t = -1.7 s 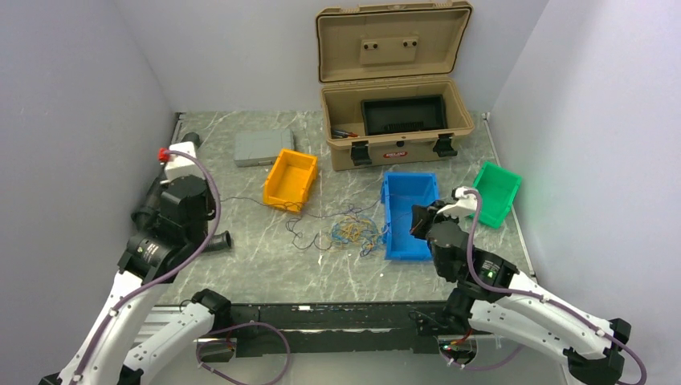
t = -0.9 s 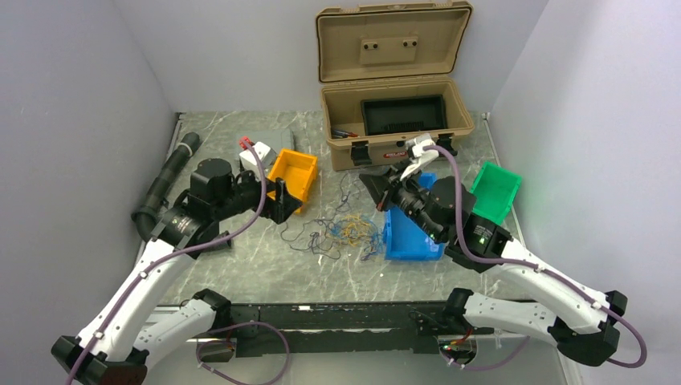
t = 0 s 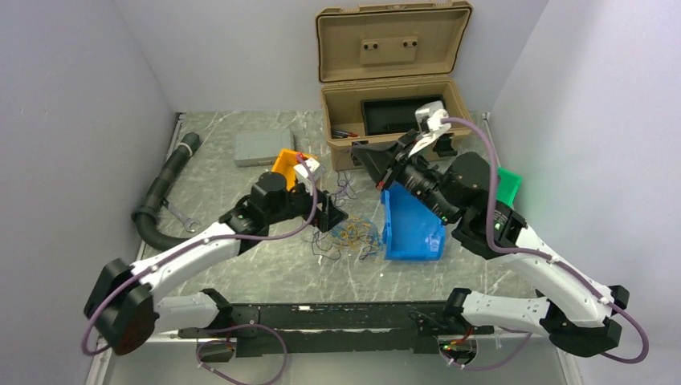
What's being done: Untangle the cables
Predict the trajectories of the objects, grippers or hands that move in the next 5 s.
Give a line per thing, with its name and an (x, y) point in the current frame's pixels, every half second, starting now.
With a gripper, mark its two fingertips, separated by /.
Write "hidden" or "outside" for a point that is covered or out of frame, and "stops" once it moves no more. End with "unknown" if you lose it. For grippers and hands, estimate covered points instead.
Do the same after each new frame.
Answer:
purple cable: (340, 199) (361, 176) (383, 160) (423, 146) (430, 148) (431, 146) (431, 145) (411, 154) (386, 167) (389, 176) (403, 184)
robot's left gripper: (329, 198)/(347, 214) (327, 217)/(335, 221) (310, 230)/(323, 235) (300, 231)/(310, 233) (309, 222)/(326, 231) (355, 210)/(368, 225) (374, 218)/(383, 231) (376, 215)/(376, 215) (370, 174)/(370, 174) (372, 166)/(372, 166) (399, 181)/(399, 181)
robot's right gripper: (354, 147)/(354, 146) (404, 97)/(405, 97) (453, 80)/(453, 80) (478, 83)/(479, 83) (480, 87)/(481, 87) (475, 84)/(476, 84) (474, 83)/(475, 83) (451, 103)/(451, 103) (407, 144)/(408, 144) (398, 154)/(399, 154) (418, 158)/(418, 158)

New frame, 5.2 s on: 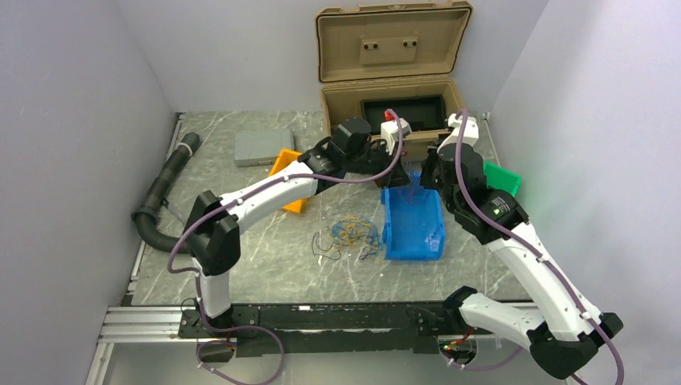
purple cable: (412, 187) (413, 202) (409, 212) stops
thin black cable: (342, 244) (342, 244) (342, 244) (342, 244) (342, 244) (342, 244) (342, 244) (342, 244) (342, 244) (339, 230) (344, 233)
yellow-orange cable: (353, 231) (353, 231) (353, 231) (353, 231) (353, 231) (353, 231) (353, 231) (352, 231) (351, 231) (342, 210) (347, 214)
blue cable: (354, 233) (354, 233) (354, 233) (354, 233) (354, 233) (354, 233) (354, 233) (354, 233) (354, 233) (346, 215) (350, 218)
robot's left gripper: (413, 184)/(413, 184) (411, 192)/(415, 196) (388, 169)/(408, 185) (337, 172)/(362, 188) (302, 193)/(329, 206) (291, 205)/(320, 215) (289, 217)/(317, 225) (305, 230)/(329, 237) (299, 229)/(323, 237) (300, 231)/(321, 240) (315, 224)/(335, 237)
robot's right gripper: (425, 163)/(425, 163) (428, 185)/(428, 185) (413, 191)/(420, 192) (396, 192)/(428, 196) (376, 203)/(407, 202) (350, 220)/(380, 212) (337, 228)/(364, 220) (343, 236)/(361, 232) (349, 235)/(349, 235) (354, 205)/(354, 205) (357, 209)/(357, 208)

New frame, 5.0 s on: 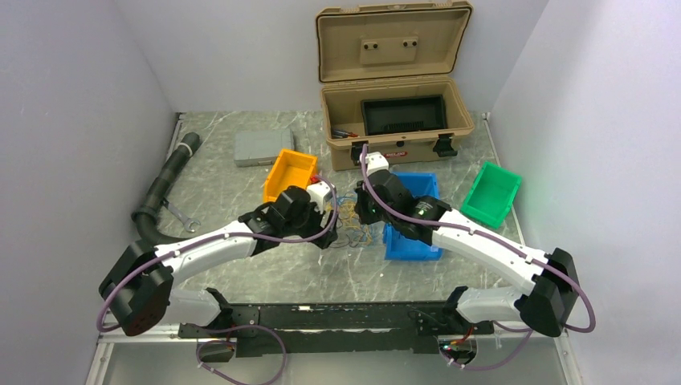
thin black cable: (345, 233) (347, 240) (332, 232) (294, 208) (267, 198) (244, 195) (281, 209) (294, 212) (306, 215) (311, 217) (313, 214)
yellow-orange cable: (348, 215) (352, 213) (350, 220) (331, 201) (323, 198) (316, 202) (308, 223) (311, 227) (315, 230) stops
blue cable: (350, 218) (360, 223) (364, 212) (357, 206) (349, 203) (342, 207) (323, 234) (321, 240) (320, 244) stops
robot's left gripper: (317, 223)/(336, 236) (340, 227)/(340, 227) (319, 222)/(319, 222) (271, 197)/(271, 197) (239, 187)/(239, 187) (208, 178)/(208, 178) (273, 178)/(273, 178) (301, 190)/(301, 190) (313, 190)/(313, 190) (317, 186)/(317, 186) (319, 183)/(319, 183)
robot's right gripper: (356, 208)/(357, 208) (355, 202)/(356, 202) (386, 197)/(386, 197) (389, 197)/(390, 198) (391, 198)/(391, 198) (385, 205)/(385, 205) (358, 214)/(372, 213) (347, 212)/(367, 205) (346, 214)/(367, 203) (331, 239)/(343, 218) (307, 233)/(318, 217)

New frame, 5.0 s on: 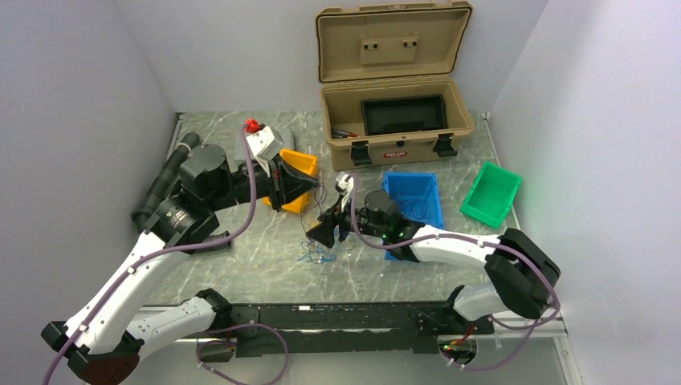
thin black cable: (313, 214) (277, 163) (293, 181) (322, 193) (311, 183) (315, 188) (323, 193) (332, 199) (370, 201) (404, 205) (408, 216)
yellow-orange cable: (316, 231) (331, 225) (334, 228) (335, 234) (337, 243) (331, 226) (330, 230) stops
blue cable: (318, 249) (333, 237) (347, 238) (351, 245) (354, 245) (344, 233) (342, 238) (340, 243) stops
robot's left gripper: (318, 181)/(318, 181) (253, 126)/(253, 126) (280, 140)/(280, 140) (310, 158)/(310, 158) (298, 152)/(298, 152) (303, 164)/(303, 164) (318, 174)/(318, 174) (331, 173)/(331, 173) (381, 178)/(381, 178) (406, 177)/(406, 177) (422, 182)/(422, 182)
robot's right gripper: (306, 233)/(317, 219) (346, 237)/(349, 235) (357, 221)/(377, 215) (331, 225)/(349, 208) (317, 221)/(325, 212) (325, 190)/(325, 190) (333, 183)/(333, 183) (348, 185)/(348, 185) (417, 184)/(418, 184) (431, 197)/(431, 198) (430, 201)/(430, 201)

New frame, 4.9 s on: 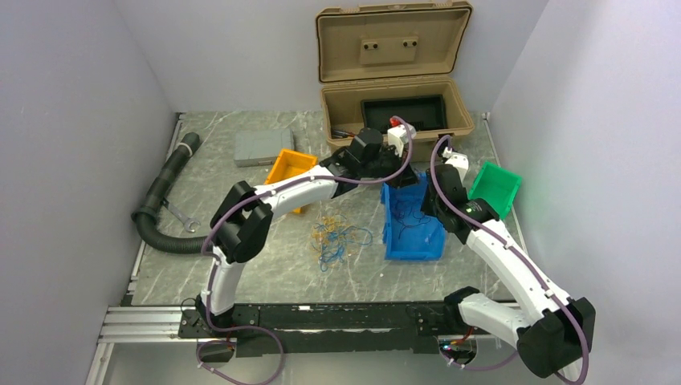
yellow-orange cable: (330, 235) (330, 235) (330, 235) (330, 235) (330, 235) (328, 236) (323, 237) (321, 236) (319, 238) stops
robot's left gripper: (420, 182)/(420, 182) (389, 181)/(411, 194) (359, 166)/(385, 183) (302, 217)/(329, 231) (302, 232)/(324, 239) (318, 235)/(318, 235) (309, 236)/(309, 236) (307, 235)/(307, 235) (306, 230)/(306, 230) (302, 236)/(302, 236) (291, 231)/(309, 237)
robot's right gripper: (430, 202)/(430, 202) (416, 201)/(440, 207) (406, 200)/(436, 205) (355, 223)/(378, 215) (338, 234)/(357, 227) (344, 226)/(367, 221) (343, 228)/(364, 223) (339, 226)/(340, 226) (350, 194)/(350, 194) (382, 161)/(389, 160) (344, 214)/(361, 207)

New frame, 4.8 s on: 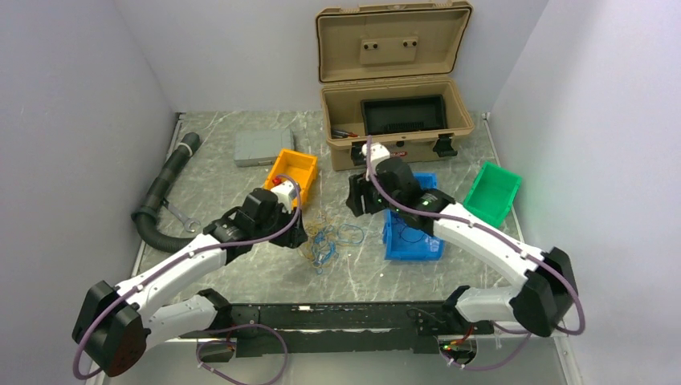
yellow-orange cable: (316, 240) (316, 241) (316, 241) (322, 210) (324, 214) (328, 223) (334, 224) (333, 223) (338, 215) (346, 201) (357, 186)
blue cable: (333, 244) (333, 246) (332, 247) (333, 221) (332, 223) (335, 230) (339, 231) (339, 232) (342, 237) (342, 226) (352, 211)
robot's left gripper: (294, 233)/(306, 238) (296, 235)/(317, 241) (299, 234)/(318, 238) (293, 214)/(313, 223) (298, 181)/(316, 201) (327, 191)/(338, 209) (338, 207)/(338, 207) (334, 211)/(334, 211) (331, 215)/(331, 215) (313, 240)/(313, 240) (302, 214)/(319, 226)
robot's right gripper: (348, 202)/(365, 195) (328, 230)/(346, 216) (327, 228)/(329, 224) (327, 197)/(327, 197) (335, 189)/(335, 188) (334, 189)/(334, 188) (345, 189)/(345, 189) (347, 184)/(348, 183) (351, 177)/(351, 177) (385, 123)/(385, 123) (367, 130)/(367, 130)

